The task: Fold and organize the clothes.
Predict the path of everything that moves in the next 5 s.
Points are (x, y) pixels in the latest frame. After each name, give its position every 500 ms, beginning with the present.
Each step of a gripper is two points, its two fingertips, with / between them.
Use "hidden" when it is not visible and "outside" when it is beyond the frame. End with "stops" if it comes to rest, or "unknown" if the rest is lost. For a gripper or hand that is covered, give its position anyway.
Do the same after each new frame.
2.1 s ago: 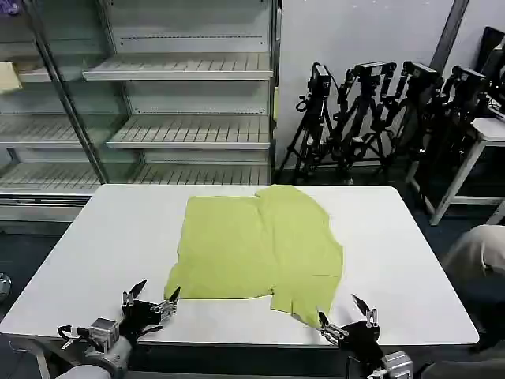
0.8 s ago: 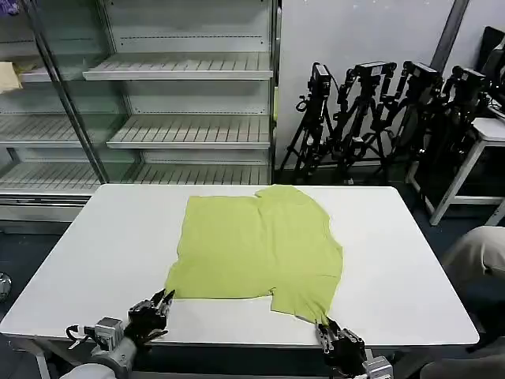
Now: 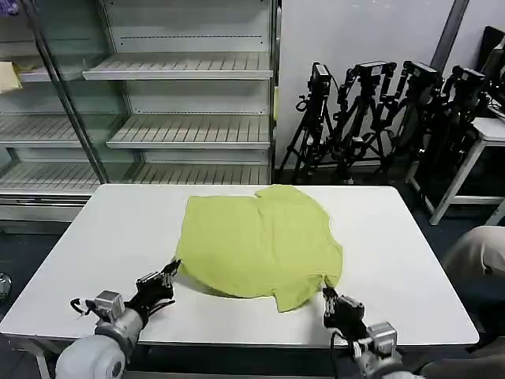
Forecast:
lime green T-shirt: (260, 244) (257, 235) (255, 228) (255, 228) (255, 228) (255, 228) (256, 228) (256, 230) (255, 239) (250, 258) (249, 272)
robot's left gripper: (178, 257)/(178, 257) (179, 236)/(180, 236) (181, 229)/(182, 229) (171, 228)/(194, 229) (166, 232)/(190, 233) (167, 247)/(191, 249) (180, 251)/(181, 251) (181, 254)/(181, 254) (172, 264)/(173, 264) (159, 283)/(159, 283) (139, 298)/(168, 300)
robot's right gripper: (321, 271)/(321, 271) (321, 240)/(321, 240) (322, 226)/(322, 226) (305, 225)/(330, 219) (317, 233)/(342, 227) (328, 252)/(342, 248) (336, 258)/(336, 258) (335, 262)/(335, 262) (333, 276)/(333, 276) (333, 299)/(333, 299) (325, 320)/(356, 309)

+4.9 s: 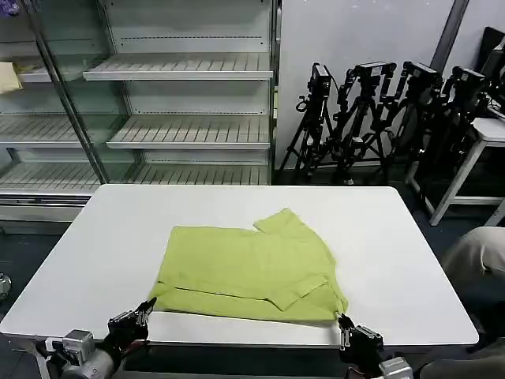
lime green T-shirt: (249, 271) (249, 276) (249, 276) (249, 276) (249, 276) (249, 276) (249, 276) (249, 276) (249, 276) (249, 279) (248, 283)
robot's left gripper: (153, 295)/(155, 296) (132, 285)/(162, 287) (153, 251)/(180, 254) (165, 229)/(189, 231) (163, 225)/(186, 227) (160, 224)/(183, 225) (175, 226)/(175, 226) (175, 225)/(176, 225) (173, 225)/(174, 225) (168, 231)/(168, 231) (165, 240)/(165, 240)
robot's right gripper: (338, 313)/(340, 313) (331, 296)/(362, 285) (319, 241)/(347, 234) (294, 215)/(318, 210) (285, 206)/(307, 203) (281, 210)/(300, 208) (289, 212)/(289, 212) (288, 212)/(288, 212) (291, 210)/(291, 210) (304, 219)/(304, 219) (309, 236)/(309, 236)

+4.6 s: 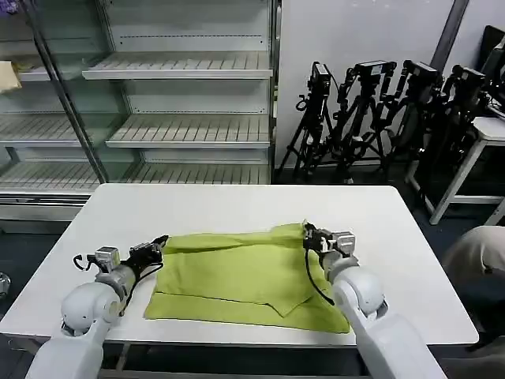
lime green T-shirt: (249, 280) (248, 283) (247, 287) (247, 291) (247, 291) (247, 291) (247, 291) (245, 291) (243, 290) (199, 286) (161, 279)
robot's left gripper: (166, 233)/(167, 233) (164, 242)/(165, 242) (164, 253)/(164, 254) (160, 262)/(161, 262) (161, 263)/(162, 263) (148, 262)/(174, 264) (150, 268)/(177, 265) (173, 277)/(173, 276) (176, 277)/(176, 277) (131, 262)/(131, 262) (83, 236)/(84, 236)
robot's right gripper: (306, 222)/(306, 222) (310, 239)/(310, 239) (313, 251)/(313, 251) (315, 261)/(315, 261) (319, 265)/(319, 265) (307, 271)/(334, 264) (323, 268)/(352, 262) (332, 270)/(361, 265) stops

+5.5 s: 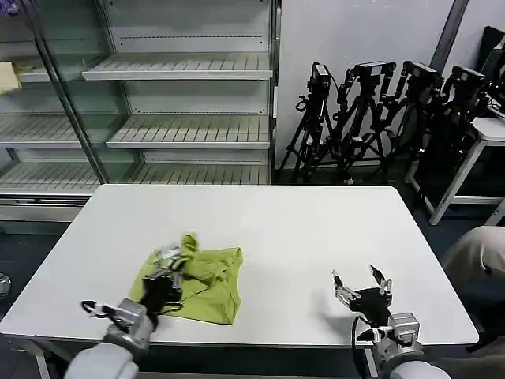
lime green T-shirt: (190, 282) (193, 283) (195, 284) (196, 284) (197, 284) (181, 281) (161, 278) (155, 276) (158, 275) (169, 274) (202, 269)
robot's left gripper: (175, 253)/(176, 254) (212, 263)/(213, 263) (210, 252)/(239, 263) (172, 239)/(202, 244) (154, 265)/(181, 265) (164, 270)/(165, 270) (163, 267)/(163, 267) (63, 242)/(63, 242) (82, 227)/(83, 227) (192, 258)/(193, 258) (228, 250)/(229, 250)
robot's right gripper: (336, 269)/(366, 263) (334, 268)/(365, 263) (331, 267)/(361, 262) (328, 268)/(357, 262) (331, 269)/(361, 263) (330, 269)/(360, 263) (329, 268)/(359, 263) (326, 269)/(356, 263) (331, 270)/(361, 264) (337, 266)/(368, 261) (333, 245)/(364, 238)

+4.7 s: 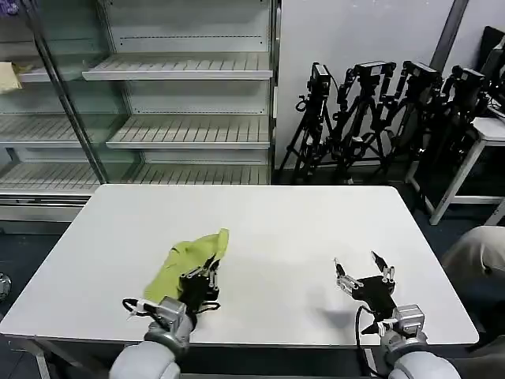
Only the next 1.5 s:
lime green T-shirt: (187, 273) (212, 266) (236, 277) (236, 277)
robot's left gripper: (211, 256)/(211, 256) (224, 242)/(250, 249) (240, 234)/(270, 240) (168, 218)/(197, 224)
robot's right gripper: (339, 260)/(370, 254) (329, 234)/(360, 227) (327, 222)/(357, 214) (322, 216)/(351, 209)

